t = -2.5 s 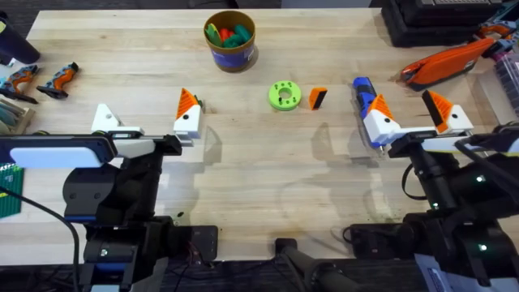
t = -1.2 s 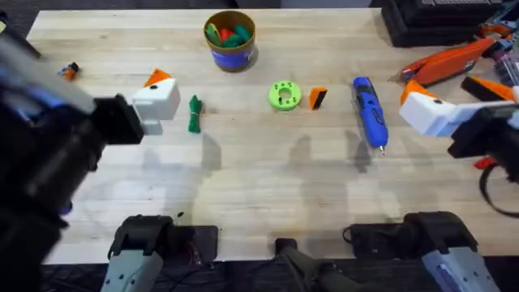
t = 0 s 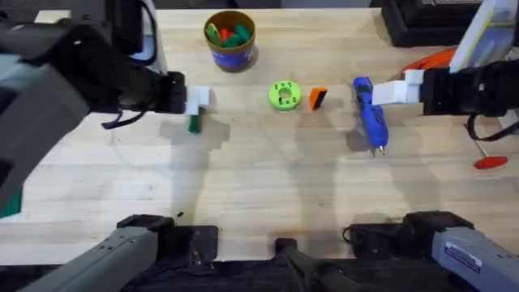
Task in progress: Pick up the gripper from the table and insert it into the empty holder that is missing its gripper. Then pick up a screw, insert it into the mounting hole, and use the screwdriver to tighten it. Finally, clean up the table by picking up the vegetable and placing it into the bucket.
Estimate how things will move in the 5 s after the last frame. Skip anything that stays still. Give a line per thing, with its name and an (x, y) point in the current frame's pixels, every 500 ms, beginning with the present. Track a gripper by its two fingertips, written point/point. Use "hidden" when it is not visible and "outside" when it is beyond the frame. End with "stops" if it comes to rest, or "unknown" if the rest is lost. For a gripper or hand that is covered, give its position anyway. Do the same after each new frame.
left gripper: (148, 101)/(204, 104) (157, 105)/(211, 110) (167, 108)/(218, 117) (175, 108)/(210, 117) (184, 107)/(199, 115) (166, 83)/(180, 89) (155, 83)/(172, 86) (137, 82)/(182, 82) (115, 77)/(189, 74) (85, 69)/(173, 57) (73, 75)/(169, 59)

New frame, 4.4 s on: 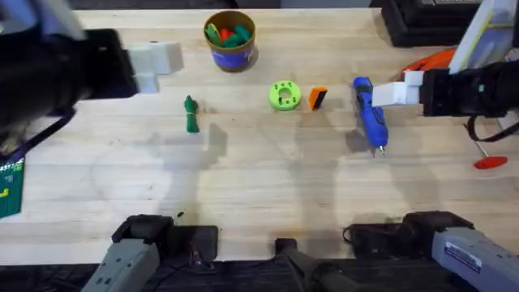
left gripper: (88, 68)/(174, 57) (75, 74)/(169, 59) (85, 82)/(178, 68) (109, 91)/(194, 83) (134, 101)/(210, 98) (167, 107)/(233, 129) (200, 114)/(257, 160) (214, 117)/(266, 174) stops
right gripper: (376, 98)/(427, 98) (376, 98)/(427, 98) (376, 98)/(427, 98) (376, 98)/(427, 98) (376, 98)/(427, 98) (376, 98)/(427, 98) (376, 98)/(427, 98) (376, 98)/(427, 98) (374, 98)/(425, 98) (370, 97)/(419, 96) (365, 96)/(414, 95)

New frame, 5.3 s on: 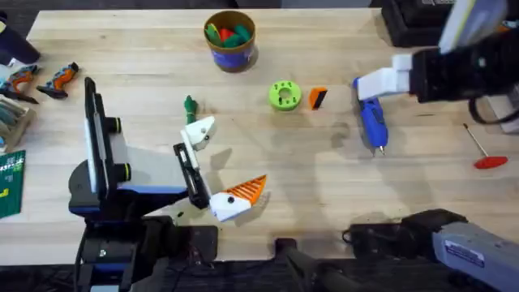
orange and black gripper finger: (318, 98) (318, 98) (318, 98) (319, 94) (322, 75) (325, 56) (322, 24) (280, 53) (255, 101) (254, 130) (250, 138)
right gripper: (362, 96)/(411, 94) (319, 97)/(360, 87) (306, 103)/(346, 93) (303, 96)/(339, 88) (312, 75)/(338, 71) (322, 55)/(336, 54) (321, 17)/(332, 23) (286, 46)/(295, 55) (265, 95)/(272, 106) (264, 124)/(270, 136) (259, 131)/(266, 144)

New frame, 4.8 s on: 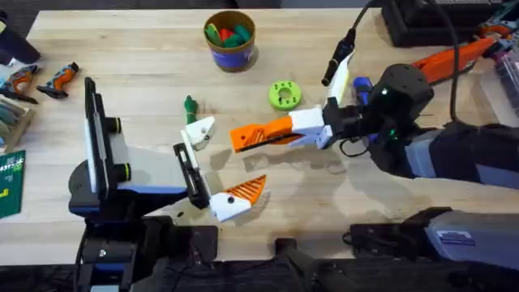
orange and black gripper finger: (254, 137) (244, 140) (233, 140) (230, 138) (225, 136) (217, 133) (213, 130) (211, 129) (214, 131) stops
left gripper: (214, 117)/(267, 175) (214, 117)/(267, 175) (214, 117)/(267, 175) (214, 117)/(267, 175) (213, 116)/(266, 173) (211, 115)/(265, 171) (209, 114)/(264, 169) (208, 112)/(263, 167) (212, 115)/(265, 171) (225, 121)/(266, 173) (243, 127)/(266, 173)
right gripper: (264, 130)/(270, 143) (253, 132)/(260, 145) (242, 131)/(249, 144) (239, 130)/(246, 143) (233, 128)/(241, 141) (225, 125)/(233, 137) (220, 120)/(228, 134) (217, 118)/(225, 132) (210, 110)/(225, 124) (245, 87)/(256, 106) (281, 76)/(298, 89)

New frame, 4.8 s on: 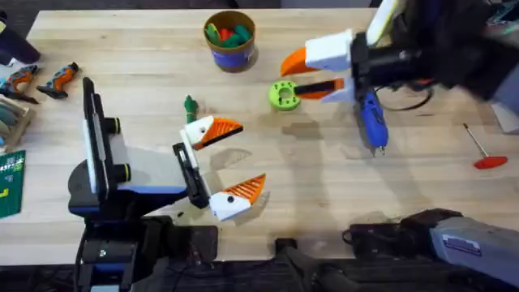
small black screw: (281, 100) (281, 100) (281, 100) (281, 100) (281, 100) (281, 100) (281, 101) (281, 101) (281, 100) (281, 91) (284, 61)
right gripper: (281, 72)/(294, 92) (281, 81)/(304, 85) (282, 89)/(314, 79) (274, 98)/(306, 84) (269, 103)/(301, 88) (271, 106)/(293, 95) (274, 106)/(286, 99) (275, 104)/(284, 100) (276, 102)/(284, 99) (277, 92)/(285, 89) (280, 62)/(288, 58)

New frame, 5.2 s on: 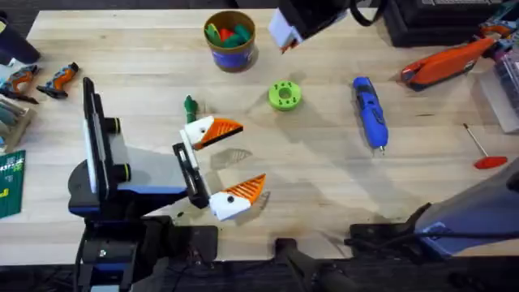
right gripper: (281, 53)/(289, 49) (223, 89)/(231, 89) (200, 117)/(208, 117) (199, 127)/(207, 127) (198, 131)/(206, 130) stops

